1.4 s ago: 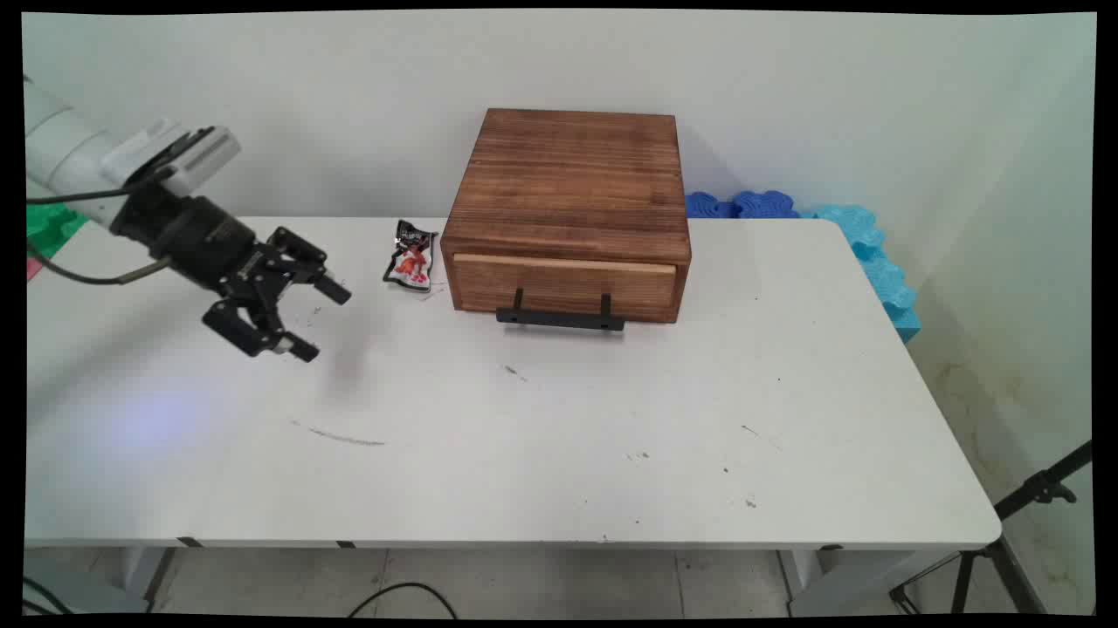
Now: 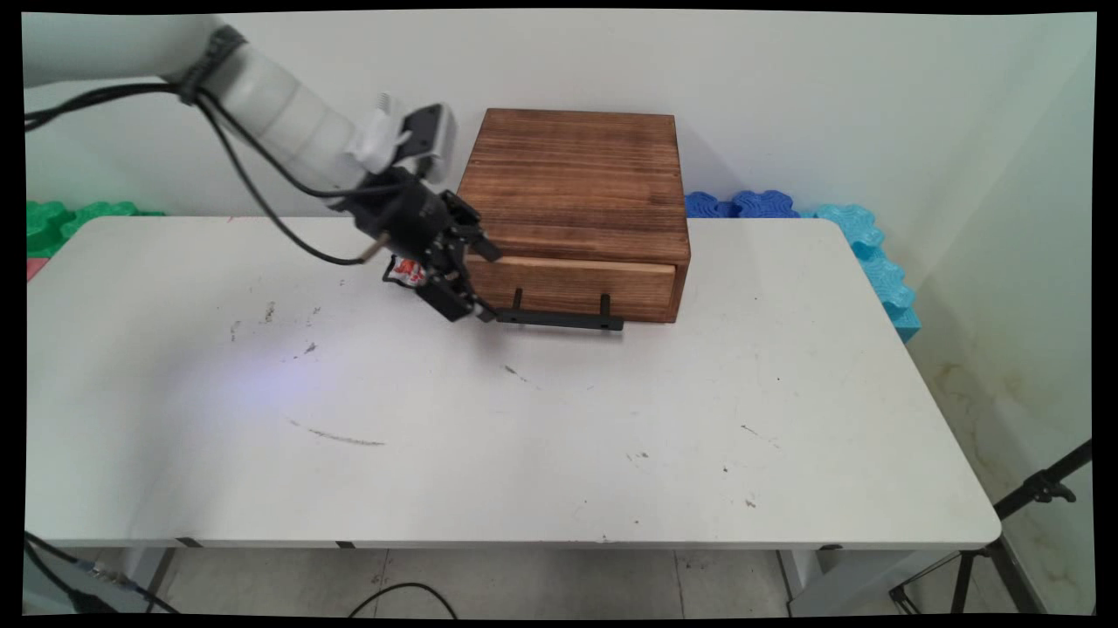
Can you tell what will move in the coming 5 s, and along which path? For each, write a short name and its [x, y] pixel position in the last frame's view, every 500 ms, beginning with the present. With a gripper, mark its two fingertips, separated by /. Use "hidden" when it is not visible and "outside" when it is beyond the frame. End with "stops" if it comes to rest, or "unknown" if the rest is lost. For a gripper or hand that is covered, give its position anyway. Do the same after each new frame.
wooden drawer with black handle: [568, 229] [568, 229] [568, 229] [568, 229] [568, 229] [568, 229] [568, 239] [566, 260] [565, 283] [564, 307] [561, 332]
yellow snack packet: hidden hidden hidden hidden hidden hidden hidden hidden hidden [559, 324] [557, 348]
black robot gripper: [496, 255]/[491, 316] [528, 276]/[526, 337] [549, 291]/[549, 351] [560, 302]/[560, 362] [566, 311]/[566, 369] [568, 316]/[568, 375] [565, 326]/[565, 389] [559, 354]/[558, 420] [552, 384]/[551, 455] [546, 414]/[544, 488] [541, 444]/[533, 525]

